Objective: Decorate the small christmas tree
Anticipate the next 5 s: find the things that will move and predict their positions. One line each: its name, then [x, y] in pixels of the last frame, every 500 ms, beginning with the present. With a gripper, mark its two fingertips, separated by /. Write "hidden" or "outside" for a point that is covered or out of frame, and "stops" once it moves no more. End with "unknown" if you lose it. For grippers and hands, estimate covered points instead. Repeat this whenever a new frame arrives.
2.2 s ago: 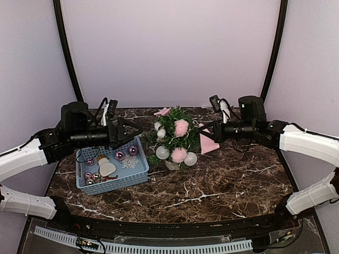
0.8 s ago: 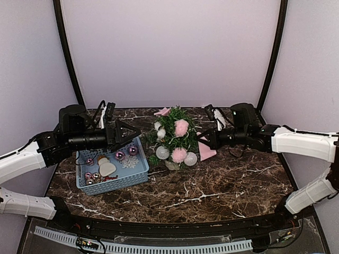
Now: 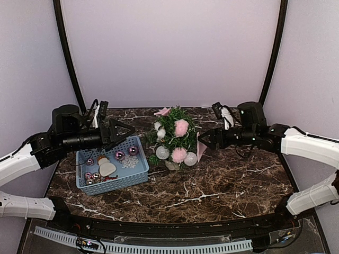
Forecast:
shiny pink bauble: [120, 156] [120, 156] [120, 156] [119, 156] [119, 156] [119, 156] [118, 154] [116, 146] [115, 132] [147, 129] [160, 124]
left gripper: [135, 130]/[133, 127] [125, 155]/[122, 152] [109, 169]/[107, 165] [109, 167]/[107, 163] [109, 165]/[107, 160] [116, 160]/[116, 154] [121, 157]/[124, 151] [121, 149]/[123, 144] [126, 132]/[123, 129] [154, 130]/[151, 126] [167, 124]/[164, 121]
right gripper: [197, 139]/[200, 136] [211, 130]/[213, 128] [212, 128]/[214, 126] [212, 127]/[215, 126] [212, 127]/[215, 126] [213, 127]/[215, 125] [214, 126]/[216, 125] [208, 123]/[210, 122] [189, 116]/[194, 113] [168, 137]/[173, 129] [165, 140]/[172, 131]

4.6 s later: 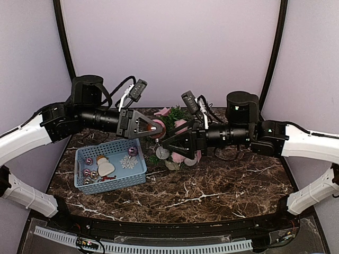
shiny pink bauble: [156, 129] [163, 115] [176, 97] [190, 100] [190, 101] [166, 111] [127, 139] [122, 156] [127, 165] [130, 165] hidden
left gripper: [163, 130]/[159, 125] [170, 115]/[167, 112] [185, 96]/[181, 96] [200, 99]/[195, 100] [203, 101]/[197, 101] [175, 112]/[172, 109] [132, 144]/[134, 140] [125, 162]/[129, 158] [130, 171]/[135, 167] [132, 172]/[136, 168] [129, 173]/[132, 167]
right gripper: [162, 144]/[167, 133] [177, 129]/[181, 122] [202, 106]/[207, 102] [201, 107]/[212, 101] [195, 108]/[204, 101] [194, 107]/[202, 98] [196, 106]/[204, 98] stops

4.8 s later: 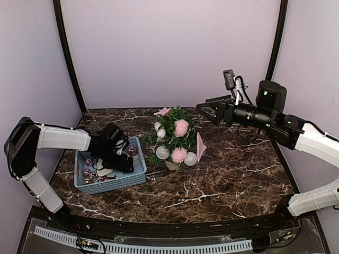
shiny pink bauble: hidden hidden hidden hidden [155, 137] [159, 138] [162, 138] [179, 117] [198, 92] [198, 93] [197, 96]
left gripper: [130, 173]/[133, 168] [126, 172]/[129, 166] [125, 168]/[128, 162] [132, 154]/[132, 147] [156, 148]/[152, 139] [167, 147]/[162, 138] [170, 148]/[166, 138] [164, 134]/[161, 127] [155, 117]/[154, 114] stops
right gripper: [196, 106]/[205, 99] [196, 107]/[205, 100] [197, 108]/[206, 101] [187, 111]/[194, 105] [164, 119]/[168, 115] [158, 129]/[159, 124] [158, 138]/[158, 131] [172, 117]/[173, 112] [190, 89]/[193, 87] [189, 90]/[193, 89] [188, 93]/[191, 92]

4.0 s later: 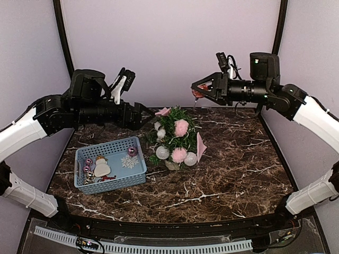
shiny pink bauble: [200, 91] [198, 94] [197, 97] [195, 100] [194, 103] [193, 106] [191, 109] [190, 111] [190, 114] [191, 116] [191, 118]
left gripper: [155, 115]/[153, 113] [156, 115]/[154, 113] [157, 115]/[155, 113] [158, 115]/[156, 112] [159, 114]/[158, 112] [160, 114]/[159, 112] stops
right gripper: [191, 87]/[194, 86] [189, 90]/[193, 89] [188, 93]/[191, 92] [187, 96]/[190, 95] [185, 99]/[188, 98] [184, 102]/[187, 101] [183, 105]/[186, 104] [182, 108]/[185, 107] [182, 111]/[185, 109] [182, 114]/[185, 112] [182, 117]/[185, 115]

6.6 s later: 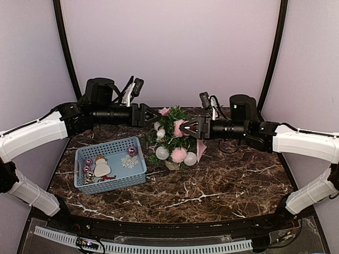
shiny pink bauble: [188, 128] [188, 132] [196, 149] [219, 194] [236, 217] [252, 234] [258, 242] stops
left gripper: [162, 116]/[160, 114] [162, 117]/[160, 115] [162, 117]/[160, 115] [162, 117]/[160, 115] [154, 125]/[153, 124] [145, 135]/[143, 133] [161, 162]/[159, 160] [165, 170]/[163, 168] [152, 159]/[151, 157] [147, 156]/[146, 154] [145, 153]/[144, 151]
right gripper: [179, 128]/[182, 125] [180, 132]/[183, 130] [181, 134]/[184, 132] [182, 132]/[186, 129] [193, 142]/[197, 139] [205, 154]/[209, 151] [213, 166]/[217, 162] [226, 199]/[228, 192] [239, 227]/[243, 220] [247, 238]/[256, 231] [251, 242]/[261, 237]

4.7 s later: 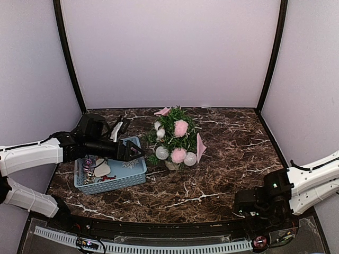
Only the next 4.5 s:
shiny pink bauble: [260, 242] [258, 243] [251, 239] [227, 201] [208, 131] [196, 108] [185, 103] [183, 101] [185, 102] [183, 106]
left gripper: [145, 154]/[144, 152] [144, 153]/[143, 151] [143, 152]/[141, 150] [140, 148]/[139, 146] [135, 133]/[131, 130] [157, 126]/[154, 120] [177, 120]/[174, 113] [186, 127]/[184, 123] [172, 124]/[171, 122] [167, 125]/[165, 123]
right gripper: [251, 243]/[262, 237] [252, 245]/[262, 239] [246, 243]/[255, 238] [221, 205]/[227, 200] [199, 131]/[203, 128] [186, 106]/[189, 103] [176, 100]/[180, 98] [174, 98]/[178, 96] [176, 98]/[180, 96] [174, 102]/[178, 100]

